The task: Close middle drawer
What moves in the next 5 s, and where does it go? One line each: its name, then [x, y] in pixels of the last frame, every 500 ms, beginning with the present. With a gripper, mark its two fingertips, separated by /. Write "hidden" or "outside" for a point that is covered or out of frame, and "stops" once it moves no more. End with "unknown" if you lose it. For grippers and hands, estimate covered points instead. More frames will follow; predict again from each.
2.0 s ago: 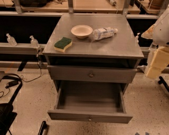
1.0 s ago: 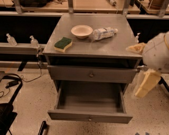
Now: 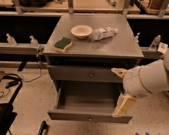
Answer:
robot gripper: [111, 69]/[114, 116] [109, 79]/[109, 121] [107, 93]/[104, 132] [108, 93]/[105, 130] [107, 93]/[105, 130] [106, 97]/[104, 131] [105, 102]/[102, 132] [104, 99]/[101, 127] [105, 97]/[101, 124] [105, 95]/[101, 121] [105, 93]/[101, 119]

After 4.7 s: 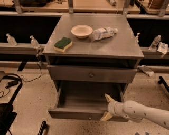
gray wooden drawer with round knob: [90, 101] [90, 100] [90, 99] [90, 99] [90, 98] [90, 97] stops
robot gripper: [105, 94]/[101, 120] [105, 93]/[101, 119] [105, 92]/[101, 117] [103, 90]/[99, 115] [102, 87]/[98, 112] [101, 84]/[97, 108] [101, 83]/[97, 107] [101, 83]/[97, 107] [101, 83]/[97, 107] [101, 84]/[97, 107] [101, 85]/[97, 105]

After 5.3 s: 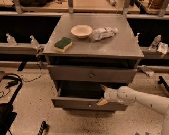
robot gripper: [101, 85]/[97, 104] [101, 85]/[97, 104] [101, 85]/[97, 104] [100, 85]/[96, 107] [100, 87]/[95, 113] [97, 94]/[94, 119] [95, 106]/[94, 122] [94, 116]/[94, 118] [95, 114]/[95, 117] [95, 113]/[95, 115] [98, 111]/[98, 113]

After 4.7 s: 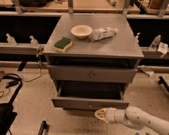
gray wooden drawer with round knob: [90, 95] [90, 95] [90, 95] [90, 94] [90, 92] [90, 92] [91, 91] [91, 91] stops
robot gripper: [95, 113]/[95, 115] [99, 110]/[99, 112] [102, 107]/[102, 109] [103, 105]/[103, 107] [101, 104]/[101, 105] [100, 102]/[100, 104] [99, 101]/[99, 102] [98, 100]/[98, 101] [97, 98]/[97, 99] [98, 96]/[98, 98] [100, 98]/[100, 100]

